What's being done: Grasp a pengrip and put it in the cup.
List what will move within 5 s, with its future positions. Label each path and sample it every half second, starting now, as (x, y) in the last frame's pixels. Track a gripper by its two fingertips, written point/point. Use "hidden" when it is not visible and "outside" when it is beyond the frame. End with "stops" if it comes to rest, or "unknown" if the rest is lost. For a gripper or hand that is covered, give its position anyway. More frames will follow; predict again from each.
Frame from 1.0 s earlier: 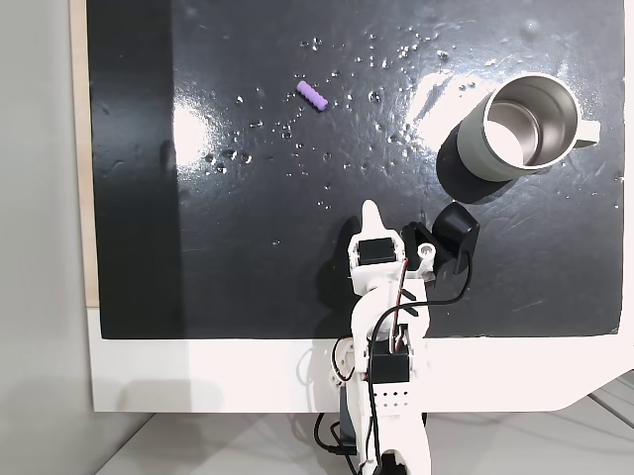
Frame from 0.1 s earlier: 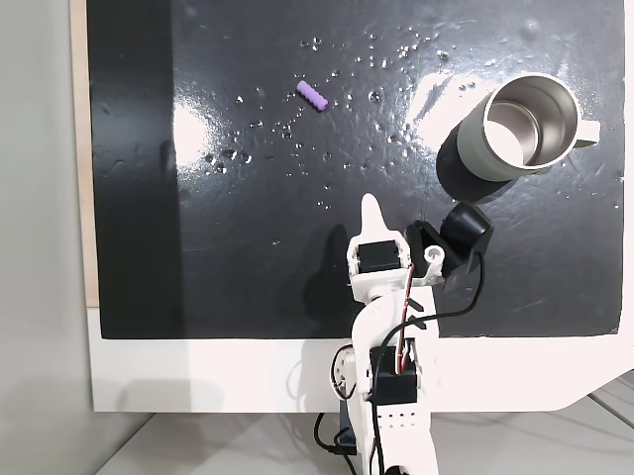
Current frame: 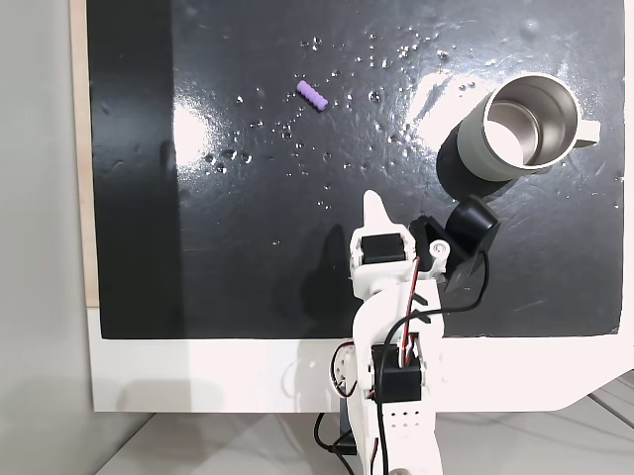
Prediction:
purple pen grip: (312, 95) (312, 95) (312, 95) hidden hidden hidden hidden hidden (288, 116) (430, 128) (536, 116)
gripper: (376, 190)/(376, 190) (361, 129)/(361, 129) (319, 109)/(325, 98) (302, 94)/(317, 70) (303, 89)/(318, 67) (311, 97)/(322, 82) (318, 96)/(319, 95) (304, 98)/(305, 96) (308, 123)/(309, 122) (441, 135)/(442, 134) (549, 123)/(550, 122)

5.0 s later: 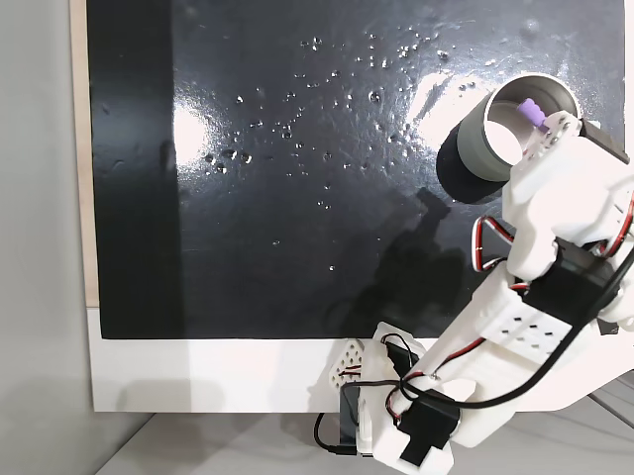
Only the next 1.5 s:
purple pen grip: (536, 116) (565, 98) (528, 121) (499, 140)
gripper: (549, 123)/(550, 122) (578, 101)/(579, 100) (573, 105)/(614, 62) (568, 111)/(608, 67)

